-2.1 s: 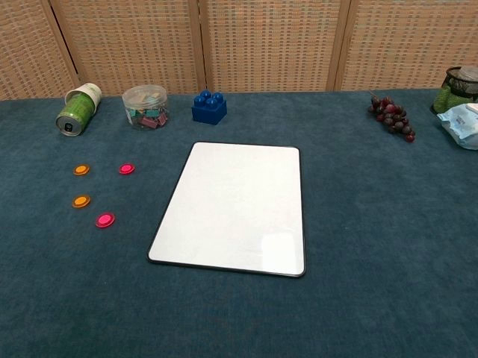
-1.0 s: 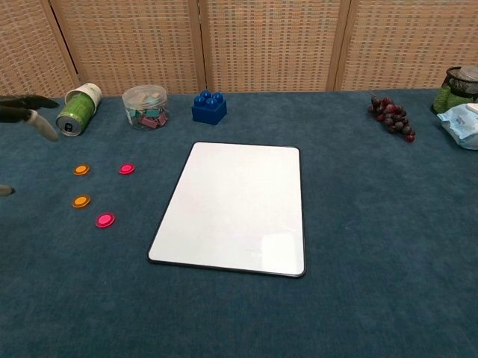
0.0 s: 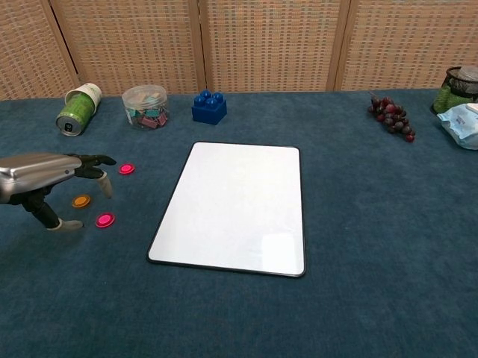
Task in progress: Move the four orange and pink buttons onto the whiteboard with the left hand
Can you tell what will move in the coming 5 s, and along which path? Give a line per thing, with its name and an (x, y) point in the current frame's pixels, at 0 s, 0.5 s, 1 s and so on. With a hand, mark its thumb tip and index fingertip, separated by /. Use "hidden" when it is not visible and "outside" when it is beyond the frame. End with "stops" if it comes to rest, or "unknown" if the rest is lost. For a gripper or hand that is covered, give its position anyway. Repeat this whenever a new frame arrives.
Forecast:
pink button: (105, 220) (105, 220) (113, 211) (125, 197) (178, 219) (179, 225) stops
orange button: (81, 201) (81, 201) (81, 201) (81, 201) hidden (81, 201) (81, 201) (81, 201) (81, 201) (85, 195) (106, 182)
left robot hand: (82, 225)/(111, 197) (92, 229)/(113, 207) (102, 221)/(118, 203) (116, 205)/(129, 189) (171, 227)/(183, 210) (156, 222)/(195, 167) (92, 193)/(118, 166) (71, 202)/(92, 182) (71, 209)/(90, 191) (78, 204)/(91, 188) (99, 189)/(110, 175)

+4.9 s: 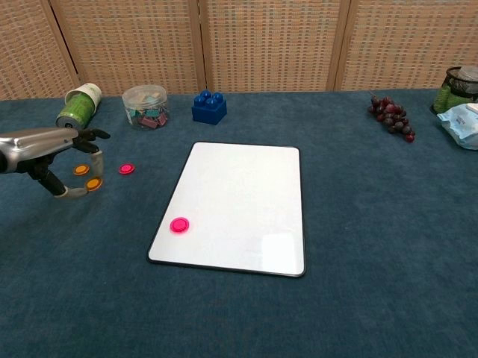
orange button: (93, 183) (155, 176) (176, 192) (188, 192) stops
pink button: (126, 169) (126, 169) hidden hidden (126, 169) (126, 169) (126, 169) (126, 169) (126, 169) (141, 165) (180, 168)
left robot hand: (87, 191)/(98, 176) (148, 183)/(161, 169) (170, 199)/(180, 185) (178, 201)/(192, 182) (163, 181)/(184, 147) (126, 163)/(144, 135) (126, 167)/(141, 147) (123, 172)/(136, 156) (122, 176)/(132, 162) (138, 173)/(146, 160) (176, 177)/(188, 163)

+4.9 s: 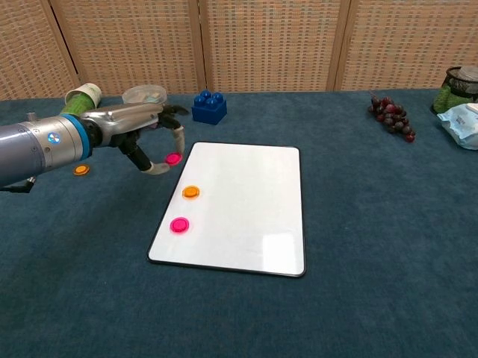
pink button: (173, 159) (208, 207) (214, 224) (217, 227) (215, 231) stops
left robot hand: (169, 167)/(180, 154) (203, 216)/(218, 201) (208, 233)/(223, 219) (211, 236)/(225, 222) (209, 239)/(223, 224) (205, 213)/(242, 160) (111, 166)/(140, 118) (80, 171)/(97, 146) (76, 170)/(91, 151) (78, 174)/(92, 156) (79, 176)/(87, 163)

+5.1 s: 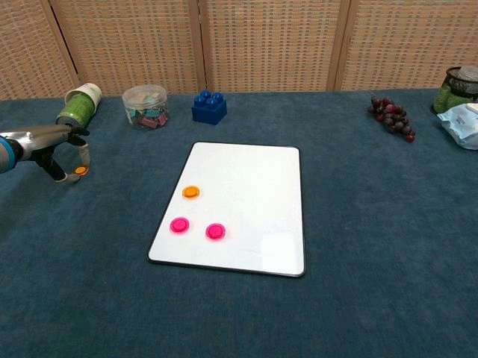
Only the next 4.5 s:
orange button: (81, 170) (79, 165) (141, 155) (214, 185) (220, 188) (211, 189) (212, 191) (213, 195) stops
left robot hand: (79, 177)/(86, 165) (78, 172)/(84, 160) (137, 162)/(147, 149) (212, 195)/(222, 181) (220, 197)/(226, 183) (211, 198)/(218, 185) (211, 200)/(219, 187) (213, 203)/(222, 185) (210, 192)/(231, 145) (184, 148)/(212, 73)

